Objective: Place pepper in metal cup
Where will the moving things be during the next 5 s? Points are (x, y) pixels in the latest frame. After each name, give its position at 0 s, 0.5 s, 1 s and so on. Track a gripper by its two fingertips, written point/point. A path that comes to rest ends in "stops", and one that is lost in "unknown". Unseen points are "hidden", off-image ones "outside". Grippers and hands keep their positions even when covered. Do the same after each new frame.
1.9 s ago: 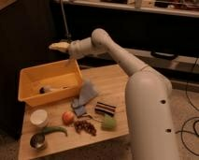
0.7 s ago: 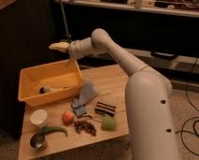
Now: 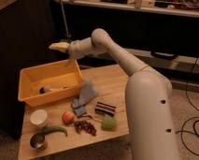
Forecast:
robot's right gripper: (52, 49)/(65, 64) (51, 48)/(65, 64) (51, 49)/(64, 64) (51, 49)/(64, 64) (49, 57)/(62, 70) (40, 66)/(58, 75) (46, 71)/(66, 69) (48, 73)/(68, 70) (46, 81)/(65, 76) (40, 94)/(60, 85) (35, 110)/(54, 97)

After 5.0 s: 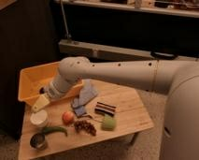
robot's right gripper: (35, 110)/(54, 97) (36, 112)/(55, 98) (37, 116)/(55, 101) (41, 128)/(57, 110) (41, 134)/(55, 117) (45, 127)/(54, 116) (43, 132)/(54, 114) (45, 138)/(55, 120) (47, 139)/(56, 122) (46, 138)/(55, 121) (46, 137)/(55, 121)

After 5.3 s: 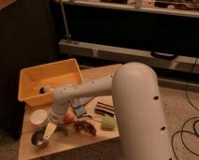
robot's right gripper: (46, 137)/(55, 121) (46, 137)/(55, 121) (47, 137)/(55, 121) (46, 136)/(55, 120) (46, 136)/(55, 120) (47, 135)/(55, 118) (45, 134)/(54, 117) (49, 139)/(57, 121) (53, 136)/(58, 125) (53, 132)/(54, 131) (54, 131)/(54, 129)

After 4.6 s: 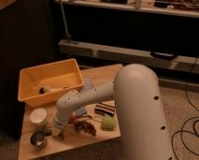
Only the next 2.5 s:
green pepper: (51, 133) (52, 130) (54, 122) (45, 121) (38, 120) (27, 123)
robot's right gripper: (53, 132)/(54, 131) (55, 130)/(55, 128) (58, 121)/(59, 120) (50, 120)/(51, 119) (43, 120)/(44, 118) (33, 123)/(33, 122)

